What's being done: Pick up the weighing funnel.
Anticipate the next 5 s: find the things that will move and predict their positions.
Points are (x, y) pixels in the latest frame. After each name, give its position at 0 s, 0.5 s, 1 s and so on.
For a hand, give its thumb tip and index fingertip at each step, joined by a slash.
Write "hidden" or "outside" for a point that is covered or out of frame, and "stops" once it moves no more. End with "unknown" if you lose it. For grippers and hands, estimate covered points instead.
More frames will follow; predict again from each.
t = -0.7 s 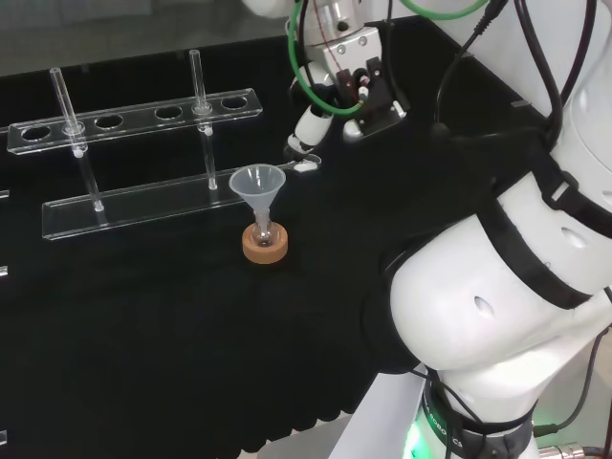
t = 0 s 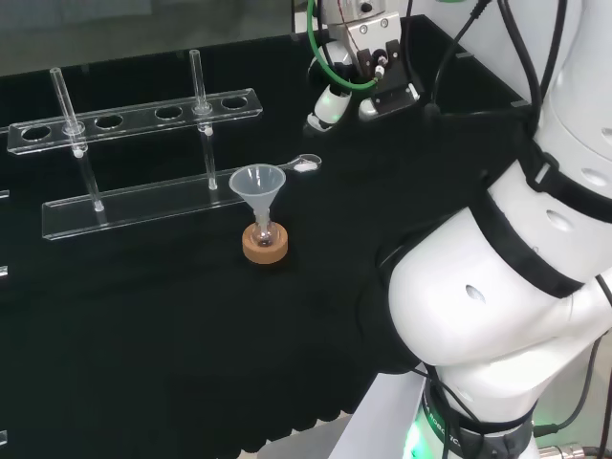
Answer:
white and black robot hand: (312, 129)/(364, 118) (321, 131)/(365, 119) (321, 142)/(359, 128) (314, 157)/(348, 143) (309, 166)/(340, 153) (305, 174)/(336, 161) stops

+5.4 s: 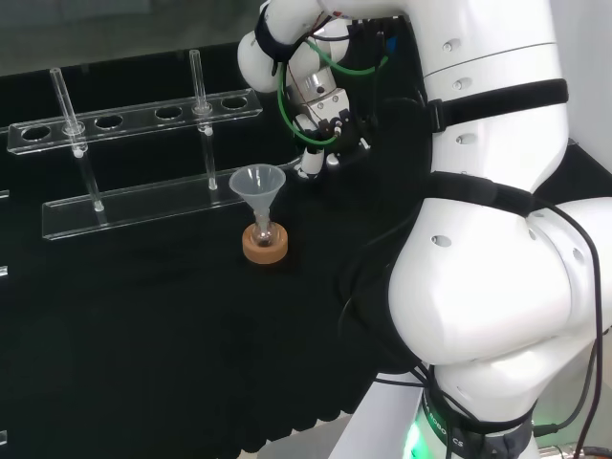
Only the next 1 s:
glass weighing funnel with white powder: (300, 164) (299, 162) (305, 139)
white and black robot hand: (305, 178)/(331, 164) (308, 172)/(332, 161) (316, 150)/(342, 140)

